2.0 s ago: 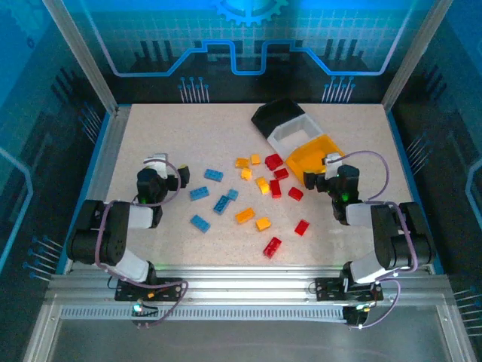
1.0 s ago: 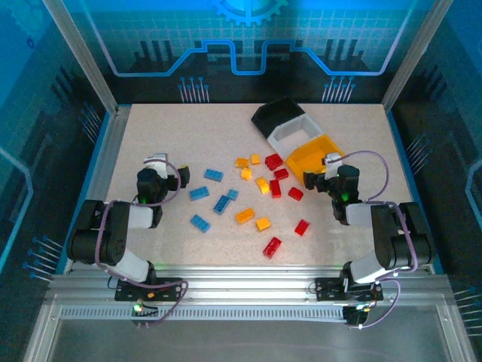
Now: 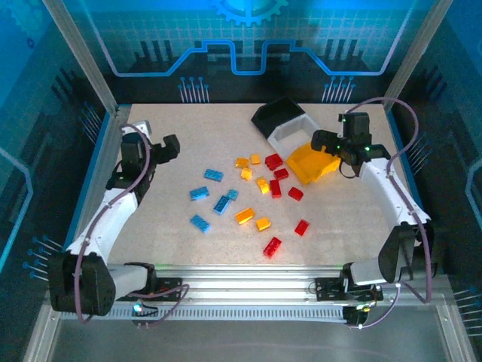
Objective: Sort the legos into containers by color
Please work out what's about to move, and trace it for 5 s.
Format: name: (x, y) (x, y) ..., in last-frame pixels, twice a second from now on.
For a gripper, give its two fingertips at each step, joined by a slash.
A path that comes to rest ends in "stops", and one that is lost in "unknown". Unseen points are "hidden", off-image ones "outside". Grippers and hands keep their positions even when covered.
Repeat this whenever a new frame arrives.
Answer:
red lego brick: (302, 227) (302, 227) (302, 227) (301, 226) (299, 221) (296, 215) (301, 199) (317, 167) (319, 158) stops
robot's left gripper: (145, 146)/(171, 138) (177, 174)/(203, 168) (182, 190)/(208, 183) (179, 192)/(205, 184) (179, 192)/(205, 184) (179, 192)/(205, 185) (181, 193)/(207, 185) (193, 195)/(217, 188) (202, 192)/(226, 184) (205, 191)/(229, 184) (208, 191)/(232, 185)
robot's right gripper: (318, 140)/(345, 146) (297, 200)/(324, 206) (299, 224)/(318, 233) (295, 222)/(312, 232) (297, 224)/(308, 230) (296, 223)/(304, 228) (288, 193)/(296, 196) (316, 154)/(323, 159) (315, 156)/(322, 160) (312, 154)/(324, 161) (282, 183)/(301, 188)

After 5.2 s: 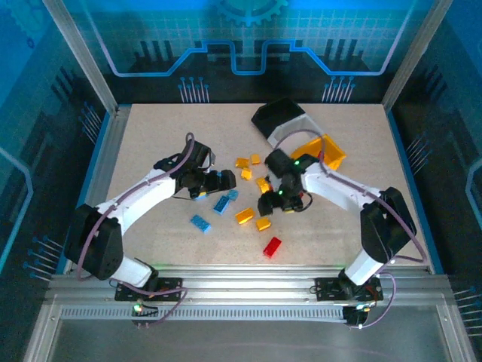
long red lego brick: (272, 247) (273, 247) (273, 247) (276, 249) (278, 250) (287, 209) (298, 156) (309, 156) stops
robot's left gripper: (208, 191)/(232, 185) (207, 195)/(230, 189) (206, 194)/(230, 188) (204, 195)/(228, 190) (204, 195)/(228, 190) (204, 197)/(228, 192) (202, 198)/(226, 193) (194, 200)/(219, 195) (192, 205)/(216, 200) (198, 205)/(222, 204) (210, 199)/(229, 205)
robot's right gripper: (266, 214)/(285, 211) (263, 250)/(278, 231) (267, 252)/(280, 232) (267, 254)/(281, 237) (271, 257)/(286, 241) (275, 248)/(287, 238) (289, 155)/(305, 154) (302, 155)/(317, 156) (299, 155)/(318, 156) (297, 152)/(318, 155) (296, 185)/(314, 189)

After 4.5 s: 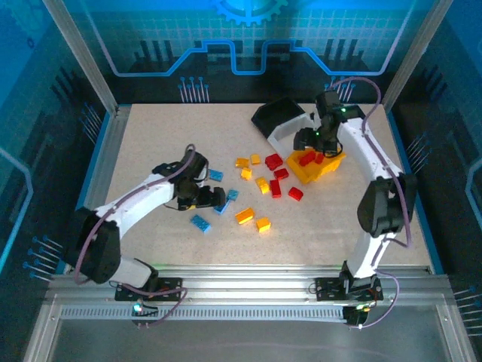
black bin: (277, 118) (277, 118) (277, 118) (277, 118) (277, 118) (278, 119) (256, 139) (246, 143) (240, 142) (239, 142) (235, 141)
white bin: (295, 137) (295, 137) (295, 137) (295, 137) (295, 137) (297, 138) (282, 154) (272, 157) (269, 153) (267, 153) (264, 151)
yellow bin: (316, 159) (316, 159) (316, 159) (316, 159) (316, 159) (316, 161) (309, 171) (302, 171) (300, 164) (298, 163) (294, 160)
red lego brick: (320, 158) (320, 158) (320, 158) (320, 158) (320, 158) (321, 159) (312, 167) (302, 166) (300, 160) (298, 160) (295, 157)
long red lego brick: (307, 158) (307, 158) (307, 158) (307, 158) (307, 158) (309, 160) (301, 172) (292, 173) (290, 167) (288, 167) (285, 165)
red lego brick: (281, 174) (281, 174) (281, 174) (281, 174) (281, 174) (281, 174) (269, 180) (263, 184) stops
chunky red lego brick: (273, 161) (273, 161) (273, 161) (273, 161) (273, 161) (273, 161) (258, 173) (253, 179) stops
long blue lego brick: (221, 204) (221, 205) (220, 205) (220, 205) (218, 201) (216, 179) (233, 161) (236, 154) (236, 147) (241, 148) (240, 145)
stepped yellow lego brick: (262, 185) (262, 185) (262, 185) (262, 185) (262, 185) (262, 185) (260, 188) (256, 194) stops
yellow lego brick: (242, 163) (242, 163) (242, 163) (242, 163) (242, 163) (242, 163) (242, 165) (234, 169) stops
small yellow lego brick: (255, 159) (255, 159) (255, 159) (255, 159) (255, 159) (255, 159) (249, 166) (244, 172) stops
robot's left gripper: (196, 206)/(220, 204) (210, 199)/(230, 205) (215, 200)/(230, 206) (218, 203)/(224, 205) (217, 200)/(224, 201) (215, 179)/(222, 179) (232, 160)/(239, 159) (235, 151)/(241, 150) (233, 141)/(240, 140) (229, 146)/(247, 144) (215, 150)/(240, 147)
robot's right gripper: (298, 149)/(319, 151) (296, 185)/(314, 188) (302, 186)/(320, 192) (314, 175)/(333, 188) (315, 161)/(329, 173) (319, 170)/(326, 175) (318, 180)/(324, 182) (312, 176)/(318, 179) (308, 161)/(322, 166) (304, 187)/(319, 194) (295, 192)/(305, 197)

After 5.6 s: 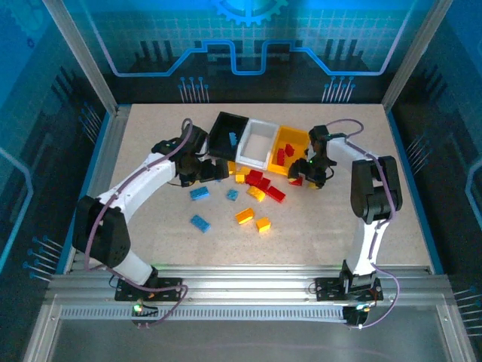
black bin: (227, 137) (223, 134) (218, 133) stops
white bin: (257, 144) (252, 142) (248, 140) stops
yellow bin: (288, 152) (284, 149) (279, 146) stops
red lego brick: (289, 150) (285, 148) (282, 146) (282, 146) (282, 146) hidden hidden hidden hidden (280, 141) (280, 141)
long red lego brick: (281, 157) (276, 154) (273, 152) (273, 152) (273, 152) hidden hidden hidden hidden (271, 152) (271, 152)
red lego brick: (296, 180) (297, 180) (298, 179) (303, 173) (308, 166) hidden hidden hidden hidden (281, 156) (281, 156)
yellow lego brick: (263, 225) (263, 225) (263, 225) (263, 225) (263, 225) (263, 225) (263, 225) (263, 225) (263, 225) (263, 225) (259, 196)
robot's left gripper: (198, 181)/(223, 176) (198, 180)/(224, 174) (195, 183)/(221, 177) (198, 184)/(223, 177) (198, 187)/(222, 179) (193, 191)/(217, 182) (185, 205)/(209, 195) (184, 217)/(208, 205) (186, 208)/(210, 197) stops
robot's right gripper: (291, 180)/(308, 186) (283, 183)/(301, 184) (293, 179)/(309, 181) (308, 180)/(321, 183) (309, 179)/(320, 182) (286, 137)/(295, 141) (273, 140)/(286, 146) (266, 165)/(283, 167) (257, 224)/(276, 217) (254, 229)/(270, 222) (258, 221)/(268, 217)

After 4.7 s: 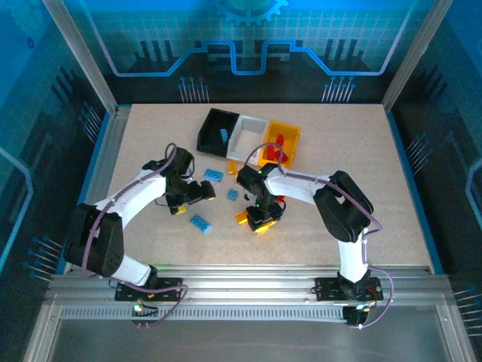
yellow lego brick: (263, 225) (257, 176) (248, 140) (240, 148) stops
long yellow lego brick: (245, 216) (245, 216) (245, 216) (245, 216) (245, 216) (242, 212) (236, 201) (233, 184) (244, 143) (254, 144) (254, 142)
robot's left gripper: (186, 209)/(210, 199) (187, 209)/(211, 199) (197, 214)/(223, 210) (212, 204)/(237, 209) (231, 207)/(250, 218) (236, 210)/(250, 220) (239, 212)/(245, 216) (228, 183)/(235, 183) (243, 142)/(249, 138) (240, 142)/(251, 135) (228, 144)/(243, 138)
robot's right gripper: (258, 229)/(268, 225) (251, 183)/(262, 182) (242, 138)/(252, 142) (249, 141)/(264, 146) (283, 166)/(299, 172) (289, 187)/(305, 193) (288, 185)/(304, 191) (283, 185)/(301, 181) (276, 198)/(288, 183) (275, 202)/(285, 186) (271, 195)/(279, 180)

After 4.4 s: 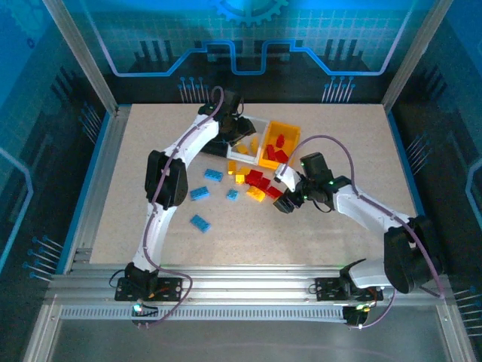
long red lego brick: (276, 194) hidden hidden hidden hidden (284, 171) (286, 138) (285, 143) (288, 149) stops
robot's left gripper: (240, 141)/(251, 134) (233, 144)/(246, 137) (213, 177)/(229, 171) (212, 177)/(228, 171) (211, 183)/(228, 176) (213, 184)/(229, 177) (212, 191)/(228, 183) (204, 193)/(221, 185) (200, 193)/(218, 185) (187, 198)/(208, 188) (184, 211)/(205, 201)
robot's right gripper: (275, 201)/(286, 185) (271, 195)/(280, 180) (268, 194)/(276, 180) (271, 197)/(278, 184) (275, 196)/(279, 190) (283, 182)/(287, 177) (281, 137)/(287, 139) (277, 137)/(284, 139) (273, 139)/(286, 139) (249, 184)/(263, 177) (251, 205)/(268, 198)

